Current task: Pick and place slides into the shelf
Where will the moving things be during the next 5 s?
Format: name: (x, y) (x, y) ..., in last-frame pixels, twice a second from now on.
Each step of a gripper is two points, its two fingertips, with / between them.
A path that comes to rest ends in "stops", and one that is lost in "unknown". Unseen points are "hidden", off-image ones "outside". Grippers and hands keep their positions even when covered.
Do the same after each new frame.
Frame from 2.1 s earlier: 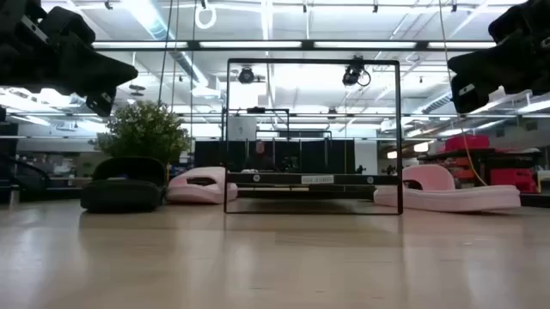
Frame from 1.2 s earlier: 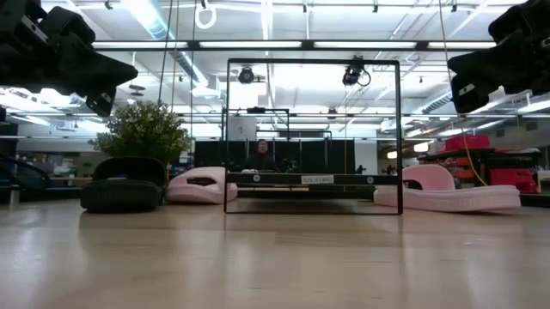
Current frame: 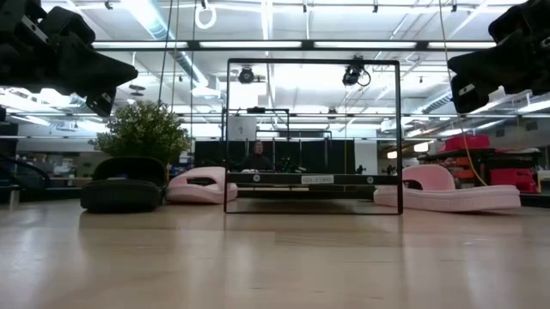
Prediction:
robot's left gripper: (136, 77)/(133, 74) (136, 77)/(133, 74) (138, 78)/(137, 76) (140, 80)/(138, 77) (140, 80)/(139, 78) (139, 79)/(139, 79) (148, 64)/(147, 64) (167, 20)/(167, 19) outside outside (225, 21)/(227, 16)
robot's right gripper: (451, 64)/(449, 65) (451, 64)/(449, 65) (451, 64)/(449, 65) (451, 64)/(449, 65) (451, 64)/(449, 65) (443, 68)/(442, 69) (423, 70)/(423, 70) (421, 14)/(421, 15) outside (404, 35)/(404, 38) (390, 98)/(394, 109)

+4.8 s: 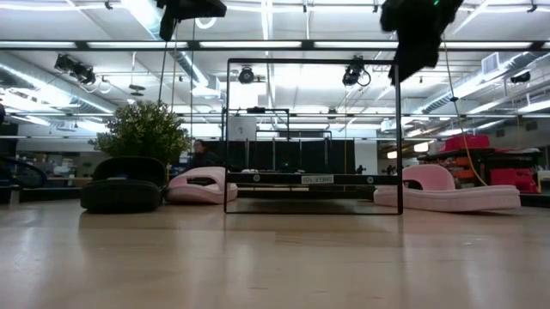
robot's left gripper: (225, 16)/(227, 12) (225, 24)/(227, 20) (225, 27)/(226, 22) (216, 53)/(218, 48) (212, 107)/(213, 103) (210, 141)/(214, 136) (217, 126)/(219, 119) (206, 162)/(205, 154) (206, 168)/(202, 160) (214, 169)/(209, 160) (196, 180)/(191, 170)
robot's right gripper: (390, 80)/(393, 87) (393, 126)/(398, 137) (385, 142)/(389, 156) (362, 129)/(365, 142) (360, 127)/(363, 140) (356, 121)/(358, 137) (355, 119)/(358, 136) stops

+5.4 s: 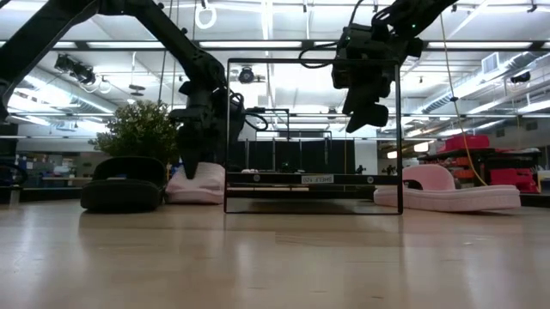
pink slide sandal: (197, 185) (203, 170) (250, 109) (290, 68) (304, 82) (313, 112) (332, 124) (330, 139) (329, 144) (331, 151) (333, 153)
robot's left gripper: (188, 180)/(187, 178) (190, 164)/(190, 164) (250, 95)/(250, 95) (314, 49)/(315, 48) (342, 61)/(343, 60) (343, 94)/(344, 93) (361, 108)/(362, 107) (364, 122)/(364, 121) (365, 128)/(366, 127) (365, 138)/(366, 138) (366, 141)/(367, 140)
robot's right gripper: (345, 113)/(348, 130) (351, 101)/(354, 120) (363, 58)/(367, 77) (387, 45)/(396, 63) (427, 22)/(432, 47) (459, 53)/(461, 77) stops

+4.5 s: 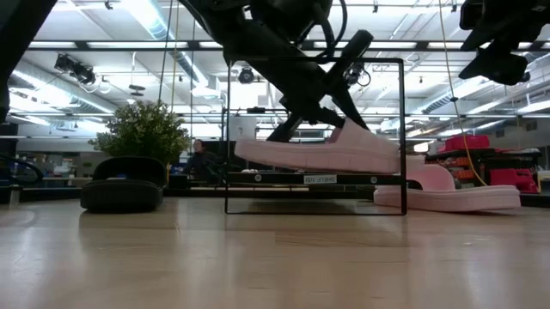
robot's left gripper: (365, 138)/(366, 138) (366, 141)/(367, 140) (374, 131)/(375, 130) (369, 138)/(370, 137) (370, 138)/(376, 131) (366, 142)/(381, 124) (356, 153)/(382, 123) (356, 153)/(382, 123) (333, 139)/(360, 110) (287, 126)/(313, 104) (273, 89)/(293, 69)
robot's right gripper: (462, 52)/(461, 78) (463, 53)/(461, 79) (462, 53)/(460, 79) (462, 53)/(461, 79) (462, 53)/(461, 79) (462, 53)/(461, 79) (462, 53)/(461, 79) (462, 53)/(461, 79) (462, 53)/(461, 79) (458, 70)/(458, 91) (421, 108)/(423, 125)

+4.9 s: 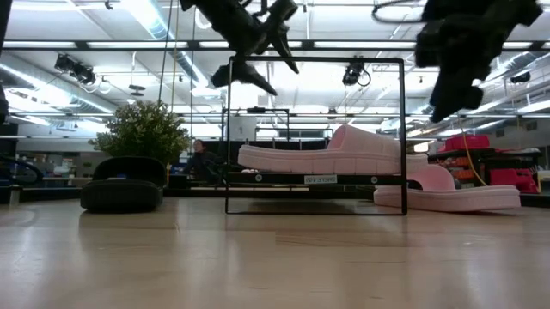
pink slide sandal: (445, 192) (445, 192) (445, 192) (445, 192) (445, 192) (447, 192) (464, 192) (469, 186) (467, 168) (433, 139) (384, 102)
robot's left gripper: (276, 94)/(296, 73) (268, 76)/(286, 56) (255, 47)/(271, 24) (247, 41)/(262, 19) (246, 41)/(261, 20) (246, 42)/(261, 22) (247, 42)/(260, 23) (246, 43)/(259, 26) (246, 43)/(259, 28) (245, 45)/(257, 32) (243, 51)/(254, 41)
robot's right gripper: (431, 105)/(432, 121) (389, 121)/(394, 136) (384, 146)/(390, 159) (393, 163)/(397, 176) (404, 167)/(405, 182) (412, 168)/(413, 181) (442, 186)/(442, 197) (440, 169)/(440, 169) (439, 135)/(439, 135) (426, 97)/(426, 98) (389, 60)/(389, 60)

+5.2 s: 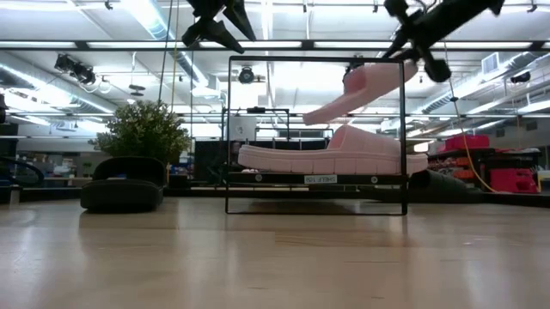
pink slide sandal: (363, 91) (350, 103) (334, 114) (322, 130) (315, 138) (320, 145) (321, 151) (326, 152) (327, 148) (326, 146) (321, 148)
robot's left gripper: (243, 52)/(254, 42) (243, 67)/(253, 56) (249, 63)/(252, 52) (250, 59)/(253, 48) stops
robot's right gripper: (375, 67)/(375, 67) (364, 85)/(364, 86) (359, 93)/(359, 93) (341, 109)/(341, 110) (335, 114)/(336, 114) (351, 121)/(351, 121) (354, 126)/(355, 127) (361, 126)/(361, 127) (361, 126)/(361, 127) (361, 126)/(361, 127) (357, 121)/(357, 122)

